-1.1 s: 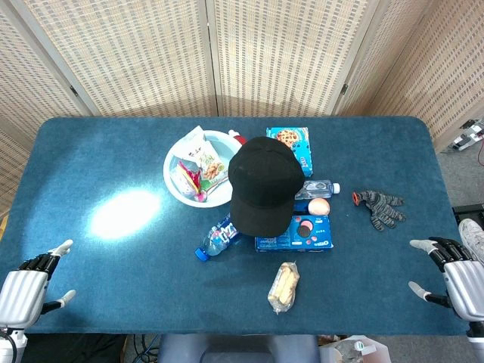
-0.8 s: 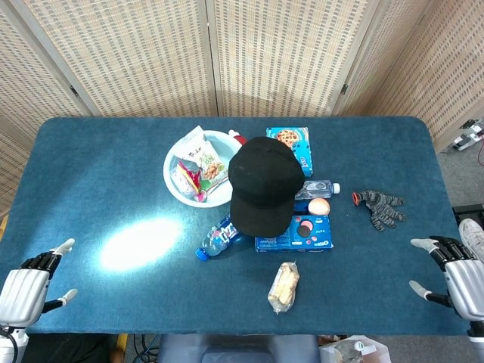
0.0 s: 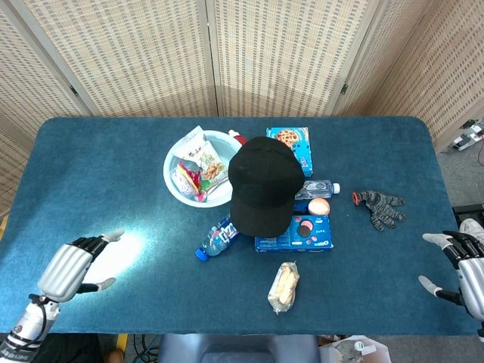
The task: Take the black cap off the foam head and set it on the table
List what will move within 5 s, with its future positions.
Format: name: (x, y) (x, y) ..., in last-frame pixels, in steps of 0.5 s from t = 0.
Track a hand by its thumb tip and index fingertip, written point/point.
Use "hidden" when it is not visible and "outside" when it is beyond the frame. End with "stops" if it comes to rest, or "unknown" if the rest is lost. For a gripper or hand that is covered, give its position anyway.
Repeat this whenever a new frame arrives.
black cap: (265, 186) (265, 186) (265, 186) (265, 186) (265, 186) (265, 186) (266, 185) (263, 184) (265, 178) (265, 160) (245, 136)
left hand: (114, 280)/(123, 231) (171, 275)/(188, 243) (210, 261)/(225, 238) (231, 248)/(244, 228) (243, 239)/(254, 223) (252, 235)/(258, 222) (259, 235)/(264, 225) (258, 231)/(261, 223) (255, 217)/(256, 209) (253, 188)/(253, 180) (227, 155)/(225, 146)
right hand: (420, 278)/(423, 236) (420, 278)/(424, 237) (418, 279)/(422, 238) (422, 279)/(425, 237) (426, 279)/(430, 238) (429, 280)/(434, 239) (431, 281)/(437, 240) stops

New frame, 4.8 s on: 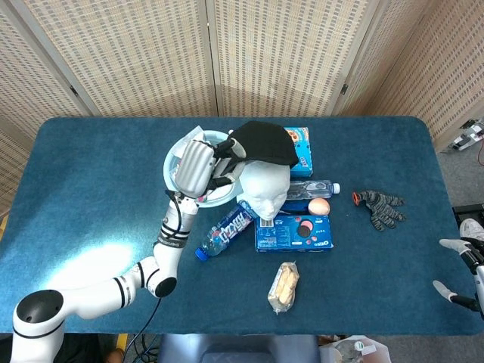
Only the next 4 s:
black cap: (262, 144) (213, 121) (166, 138) (145, 165) (141, 186) (146, 198) (146, 208) (143, 213) (141, 217)
left hand: (246, 163)/(244, 155) (190, 138)/(189, 129) (138, 145)/(137, 136) (124, 176)/(124, 169) (127, 205)/(127, 199) (138, 229)/(138, 222) (145, 244)/(144, 237) (144, 249)/(143, 243) (135, 261)/(146, 216)
right hand: (434, 282)/(440, 241) (432, 283)/(438, 242) (427, 280)/(431, 240) stops

